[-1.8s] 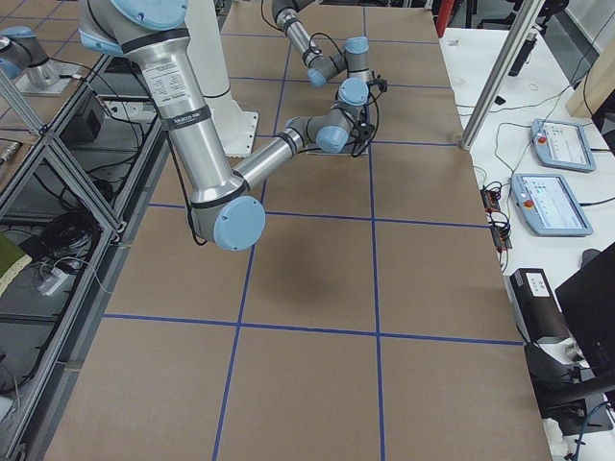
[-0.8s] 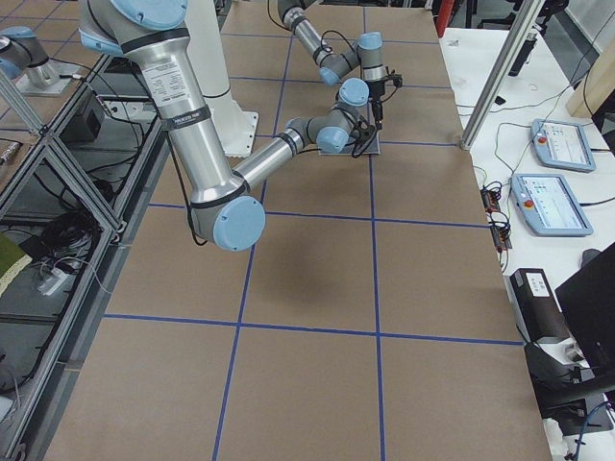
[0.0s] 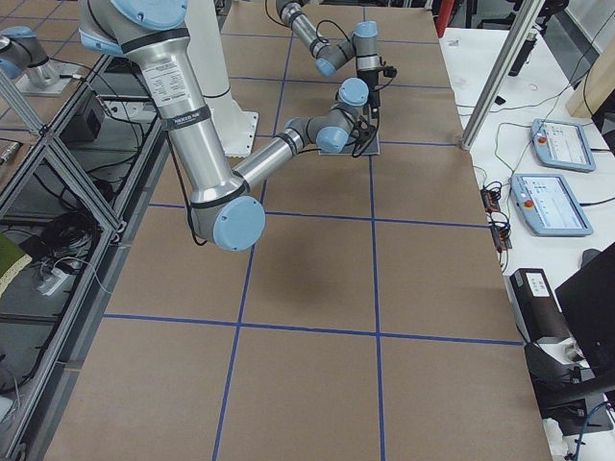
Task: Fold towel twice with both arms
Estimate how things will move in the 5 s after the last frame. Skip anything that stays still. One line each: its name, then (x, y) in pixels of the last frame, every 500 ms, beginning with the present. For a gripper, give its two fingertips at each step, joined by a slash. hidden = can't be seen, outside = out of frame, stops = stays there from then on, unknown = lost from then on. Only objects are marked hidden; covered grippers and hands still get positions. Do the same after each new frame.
robot's left gripper: (366, 112)/(373, 116) (336, 112)/(346, 116) (320, 121)/(329, 126) (317, 126)/(325, 131) (318, 129)/(325, 134) (319, 132)/(323, 134) (322, 133)/(323, 133) (338, 129)/(338, 129) (357, 129)/(357, 129) (366, 127)/(367, 127) (370, 127)/(371, 127)
robot's right gripper: (343, 129)/(329, 147) (346, 138)/(335, 158) (347, 144)/(337, 165) stops

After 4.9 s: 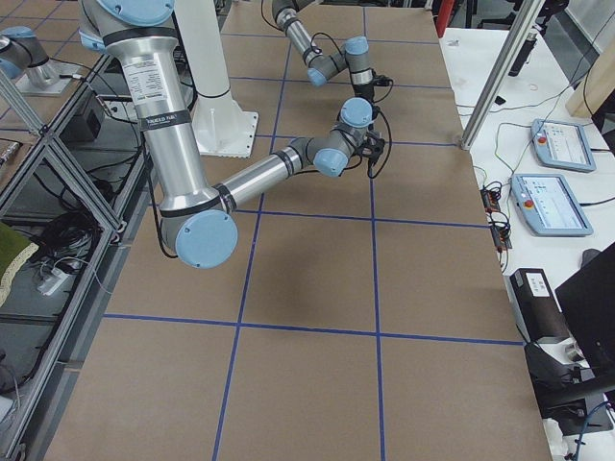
robot's left gripper: (370, 127)/(370, 127) (374, 128)/(374, 128) (376, 127)/(378, 128) (378, 119)/(391, 120) (366, 127)/(380, 129) (358, 133)/(372, 135) (359, 134)/(372, 137) (365, 129)/(379, 132) (368, 128)/(382, 130) (370, 128)/(384, 131) (383, 120)/(396, 122)

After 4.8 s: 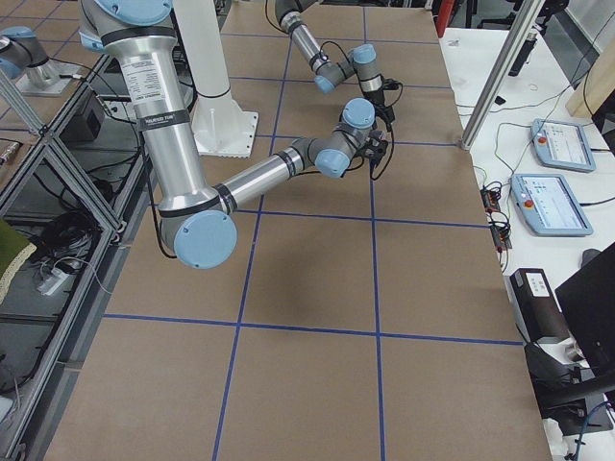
robot's left gripper: (375, 126)/(389, 128) (394, 107)/(408, 110) (403, 70)/(413, 74) (400, 28)/(404, 36) (390, 2)/(389, 14) outside/(376, 2) outside outside outside stops
robot's right gripper: (352, 149)/(342, 171) (358, 149)/(348, 171) (374, 165)/(367, 189) (384, 187)/(381, 210) (393, 220)/(394, 243) (388, 254)/(392, 281) (375, 271)/(374, 303) (357, 281)/(353, 315) (335, 296)/(333, 331) (332, 289)/(329, 323) (342, 271)/(339, 304)

